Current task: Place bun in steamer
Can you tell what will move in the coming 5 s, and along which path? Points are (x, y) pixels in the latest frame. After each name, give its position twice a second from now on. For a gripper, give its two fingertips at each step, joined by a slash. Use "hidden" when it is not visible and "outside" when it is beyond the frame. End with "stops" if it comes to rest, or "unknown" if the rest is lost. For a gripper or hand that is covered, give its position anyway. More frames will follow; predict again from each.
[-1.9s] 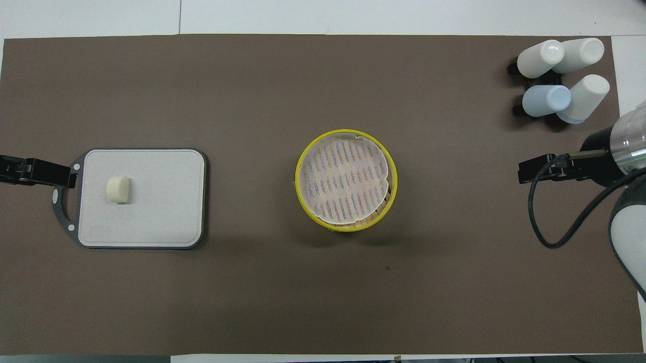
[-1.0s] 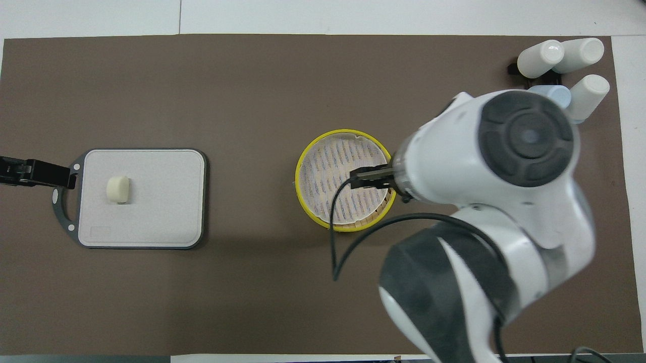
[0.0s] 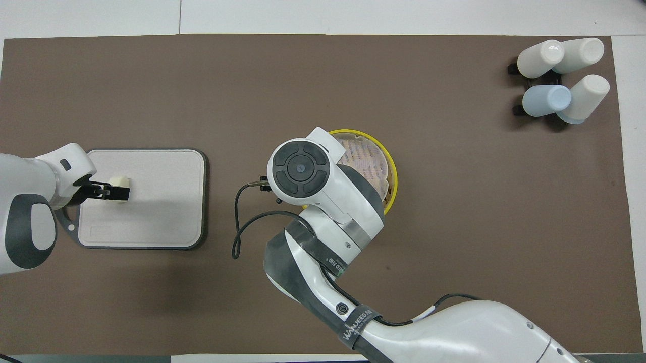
white bun: (118, 190) (118, 190) (118, 190) (118, 190) (183, 159) hidden hidden (327, 169) (326, 168) hidden hidden
yellow-rimmed steamer lid with white liner: (346, 180) (346, 180) (380, 172) (507, 147) (557, 135) (562, 133) (553, 136) (536, 141) hidden hidden (350, 179)
robot's left gripper: (124, 193)/(87, 188) (135, 186)/(100, 180) (137, 188)/(103, 182) (128, 193)/(117, 191) (158, 148)/(151, 148) (309, 149)/(301, 151) (332, 166)/(323, 167) (347, 165)/(312, 171) (243, 150)/(198, 158) (79, 158)/(27, 165) (47, 189)/outside
robot's right gripper: (316, 182)/(279, 185) (299, 187)/(295, 188) (323, 174)/(319, 174) (470, 159)/(466, 160) (490, 162)/(486, 163) (490, 163)/(486, 164) (490, 163)/(486, 165) (490, 164)/(486, 166) (441, 153)/(437, 154) (311, 180)/(308, 181) (302, 190)/(299, 190)

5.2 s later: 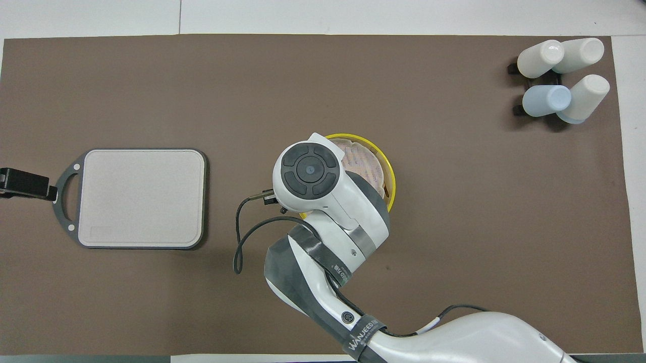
robot's left gripper: (51, 194)/outside (72, 193)/(18, 191) (67, 188)/(11, 187) (72, 183)/(16, 181) (75, 183)/(19, 181) stops
robot's right gripper: (296, 195)/(293, 196) (303, 189)/(299, 190) (298, 186)/(295, 187) (296, 190)/(293, 190) (298, 190)/(295, 191) (298, 187)/(295, 187) (310, 188)/(279, 192) (391, 148)/(345, 151) (555, 177)/(498, 184) (558, 180)/(502, 187) (580, 168)/(525, 170)

